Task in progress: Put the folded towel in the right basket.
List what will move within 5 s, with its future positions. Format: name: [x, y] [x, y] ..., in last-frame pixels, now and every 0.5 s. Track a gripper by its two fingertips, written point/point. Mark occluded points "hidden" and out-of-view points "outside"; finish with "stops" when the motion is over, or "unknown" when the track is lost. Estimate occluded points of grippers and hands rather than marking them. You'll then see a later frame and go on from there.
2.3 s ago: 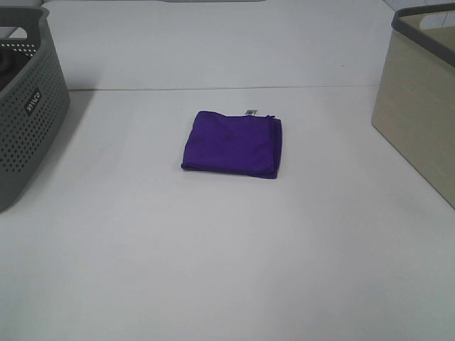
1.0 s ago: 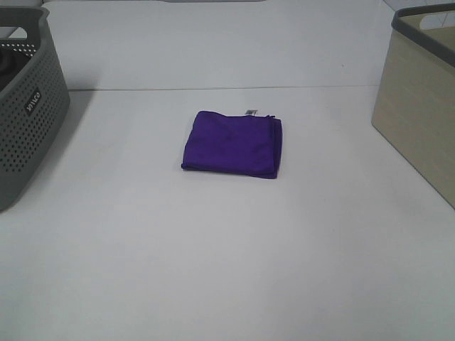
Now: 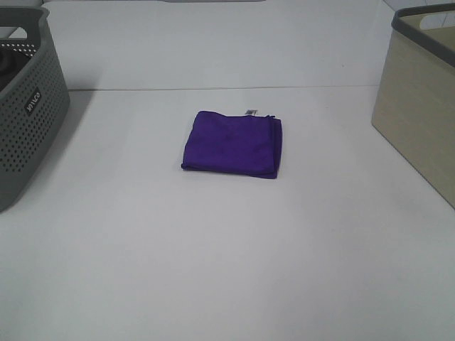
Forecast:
folded purple towel: [233, 144] [233, 144] [233, 144] [233, 144] [233, 144] [233, 144] [233, 144] [233, 144] [213, 145] [199, 145] hidden
black robot gripper: outside outside outside outside [434, 64]/[454, 84] [278, 82]/[329, 103] [262, 125]/[307, 144] [266, 130]/[308, 150] [229, 137]/[265, 149] [203, 141]/[237, 148] outside

